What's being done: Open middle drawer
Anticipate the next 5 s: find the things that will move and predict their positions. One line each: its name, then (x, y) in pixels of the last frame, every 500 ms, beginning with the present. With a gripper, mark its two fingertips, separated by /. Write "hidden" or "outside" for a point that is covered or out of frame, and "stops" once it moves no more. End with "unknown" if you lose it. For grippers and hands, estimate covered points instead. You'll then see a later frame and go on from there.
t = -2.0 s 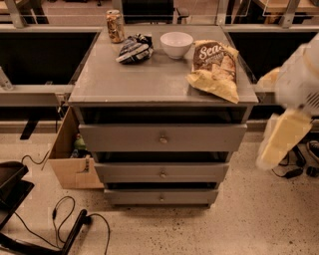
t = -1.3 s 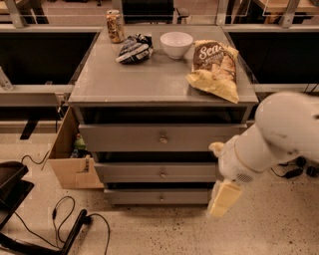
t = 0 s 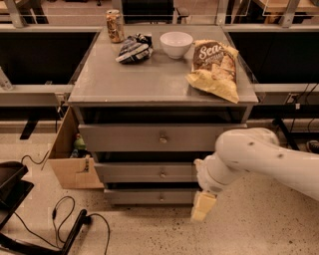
robot gripper: (195, 162)/(195, 220) (197, 162)/(197, 213) (198, 161)/(199, 206) (199, 162)/(199, 203) (197, 166)/(196, 206) (195, 168)/(195, 206) (194, 166)/(193, 204) (191, 163)/(190, 200) (190, 166)/(188, 194) (190, 173)/(189, 186) (191, 174)/(190, 179)

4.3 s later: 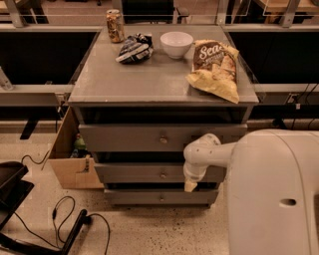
gray drawer with knob: (162, 168) (162, 170) (162, 170) (162, 172) (162, 173) (162, 174) (162, 175) (162, 176) (162, 177) stops
robot gripper: (190, 171)/(188, 191) (191, 174)/(190, 180) (191, 173)/(190, 178) (191, 172)/(191, 177) (191, 172)/(191, 177) (192, 173)/(192, 179) (192, 175)/(192, 180) (193, 176)/(192, 182) (193, 178)/(193, 184) (194, 180)/(193, 185) (194, 182)/(193, 187)

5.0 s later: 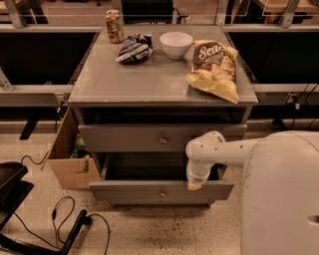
robot gripper: (194, 182)/(193, 187) (195, 185)/(194, 190) (196, 187)/(195, 192) (196, 188)/(196, 193) (197, 189)/(196, 195) (197, 191)/(196, 196) (197, 191)/(196, 197) (197, 189)/(196, 201) (197, 180)/(194, 213) (197, 176)/(196, 222) (197, 178)/(196, 224)

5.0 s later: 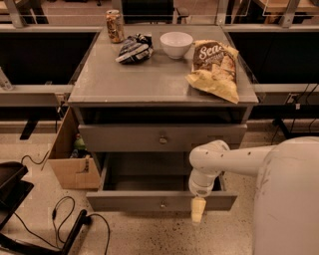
robot gripper: (197, 178)/(196, 224) (192, 191)/(190, 236) (188, 215)/(186, 253) (187, 216)/(184, 253) (190, 197)/(187, 253) (195, 184)/(193, 237) (197, 177)/(193, 225) (201, 185)/(197, 232) (200, 191)/(197, 230) (200, 198)/(198, 226) (200, 202)/(198, 217)

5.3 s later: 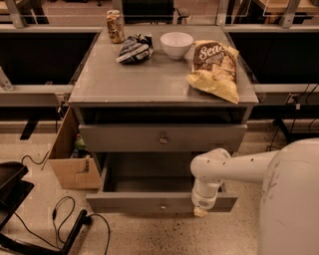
gray drawer with knob: (162, 185) (162, 185) (162, 186) (162, 186) (162, 187) (162, 187) (162, 188) (162, 190) (162, 193) stops

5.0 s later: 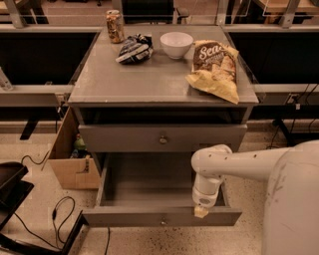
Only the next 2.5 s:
robot gripper: (200, 209)/(200, 215) (200, 209)/(200, 215) (200, 209)/(200, 216) (200, 202)/(199, 222) (202, 187)/(200, 231) (207, 178)/(208, 234)

